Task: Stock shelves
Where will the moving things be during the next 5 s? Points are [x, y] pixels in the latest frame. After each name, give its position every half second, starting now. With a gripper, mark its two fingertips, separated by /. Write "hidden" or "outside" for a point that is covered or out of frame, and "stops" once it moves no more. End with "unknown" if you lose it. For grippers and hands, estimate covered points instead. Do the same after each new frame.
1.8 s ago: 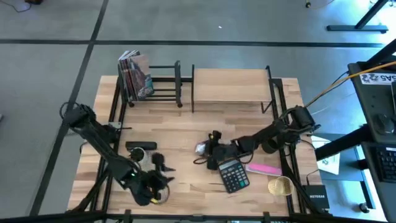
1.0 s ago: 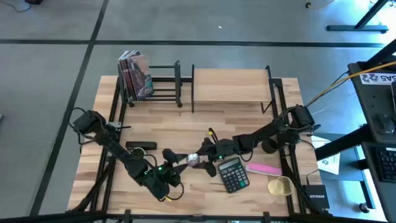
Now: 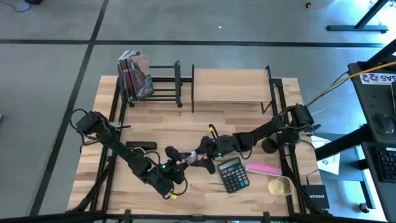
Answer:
small purple jar: [191, 157] [192, 163] [185, 174] [184, 168] [184, 164] [181, 164] [179, 164] [175, 166] [169, 174] stops
left gripper: [191, 154]/[191, 163] [192, 158]/[192, 167] [186, 168]/[184, 178] [186, 163]/[183, 172] [186, 160]/[182, 168] [180, 158]/[175, 167] [168, 156]/[170, 164] [163, 158]/[167, 167] [165, 148]/[171, 156] [155, 111]/[160, 122] [148, 96]/[155, 104]
right gripper: [192, 152]/[191, 164] [192, 155]/[193, 169] [196, 144]/[197, 157] [200, 143]/[198, 158] [201, 145]/[202, 162] [198, 145]/[195, 160] [186, 155]/[183, 162] [182, 159]/[174, 163] [202, 147]/[202, 154] [211, 137]/[213, 145] [206, 155]/[210, 159]

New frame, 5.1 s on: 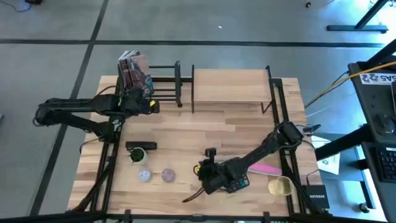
Acadia book: [140, 77] [140, 77] [140, 77] [140, 77] [142, 77] [148, 73] [159, 69] [168, 113] [178, 129] [190, 139] [190, 146]
left gripper: [147, 94]/[155, 102] [145, 91]/[153, 97] [141, 89]/[150, 94] [140, 87]/[150, 90] [142, 87]/[147, 89] [147, 86]/[150, 87] [155, 89]/[158, 91] [158, 134]/[161, 137] [167, 147]/[170, 150] [178, 153]/[180, 156] [178, 154]/[180, 159]
right gripper: [204, 160]/[209, 164] [201, 162]/[206, 165] [196, 164]/[200, 167] [196, 164]/[200, 167] [196, 164]/[200, 168] [196, 164]/[201, 168] [199, 162]/[204, 166] [214, 154]/[219, 156] [223, 159]/[228, 160] [231, 168]/[236, 167] [234, 175]/[239, 172]

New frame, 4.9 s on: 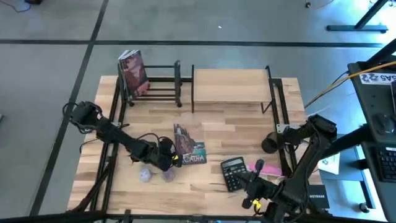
maroon book: [136, 75] [136, 75] [136, 75] [136, 75] [136, 75] [136, 75] [136, 75] [137, 75] [140, 74] [144, 75] [151, 82]
blue waterfall book: [132, 75] [132, 75] [132, 75] [132, 75] [132, 75] [132, 75] [132, 75] [133, 75] [135, 75] [136, 72] [137, 58]
left gripper: [179, 155]/[181, 159] [172, 151]/[174, 160] [155, 115]/[160, 115] [150, 104]/[158, 106] [145, 94]/[156, 97] [140, 89]/[151, 92] [136, 88]/[145, 91] [135, 86]/[142, 89] [135, 86]/[141, 88] [137, 84]/[140, 86] [139, 78]/[142, 80]
right gripper: [234, 175]/[239, 172] [234, 175]/[239, 173] [234, 175]/[239, 173] [232, 175]/[237, 172] [229, 174]/[234, 171] [227, 176]/[232, 173] [225, 178]/[230, 176] stops

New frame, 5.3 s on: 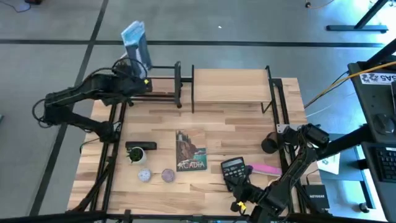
blue waterfall book: [137, 50] [172, 97] [187, 144] [190, 147] stops
left gripper: [140, 74]/[143, 76] [163, 122]/[165, 125] [178, 165]/[179, 168] [181, 164]/[183, 167] [177, 161]/[181, 167] [168, 142]/[173, 147] [145, 93]/[150, 96] [143, 77]/[150, 80] [156, 81]/[162, 84] [163, 86]/[170, 87] [153, 86]/[161, 87]

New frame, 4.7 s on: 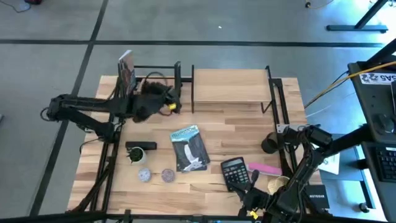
Acadia book: [128, 74] [128, 74] [128, 74] [128, 74] [128, 74] [129, 74] [135, 67] [149, 69] [166, 99] [182, 128] [192, 149]
left gripper: [166, 88]/[173, 87] [144, 84]/[154, 87] [136, 81]/[146, 84] [131, 77]/[142, 79] [127, 73]/[137, 74] [128, 72]/[135, 73] [134, 67]/[137, 68] [145, 72]/[149, 74] [157, 99]/[159, 102] [169, 127]/[170, 130] [175, 141]/[177, 144]
right gripper: [230, 183]/[235, 180] [227, 181]/[232, 178] [226, 176]/[231, 174] [225, 171]/[230, 169] [225, 165]/[229, 164] [225, 165]/[229, 164] [225, 165]/[229, 164] [226, 168]/[231, 166] [230, 175]/[235, 172] [234, 181]/[239, 179] [237, 185]/[241, 183]

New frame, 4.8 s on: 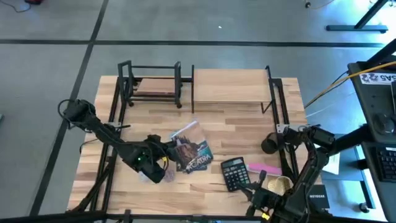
Acadia book: [192, 146] [191, 153] [191, 159] stops
left gripper: [176, 143]/[177, 147] [174, 137]/[176, 141] [173, 127]/[178, 130] [174, 102]/[183, 104] [170, 87]/[175, 94] [169, 84]/[174, 93] [168, 84]/[173, 93] stops
right gripper: [237, 185]/[241, 183] [237, 185]/[241, 183] [237, 185]/[241, 182] [235, 183]/[240, 180] [234, 176]/[238, 173] [233, 157]/[237, 155] [235, 143]/[238, 142] [234, 140]/[236, 138] [233, 141]/[236, 139] [232, 138]/[235, 136] [232, 137]/[235, 135]

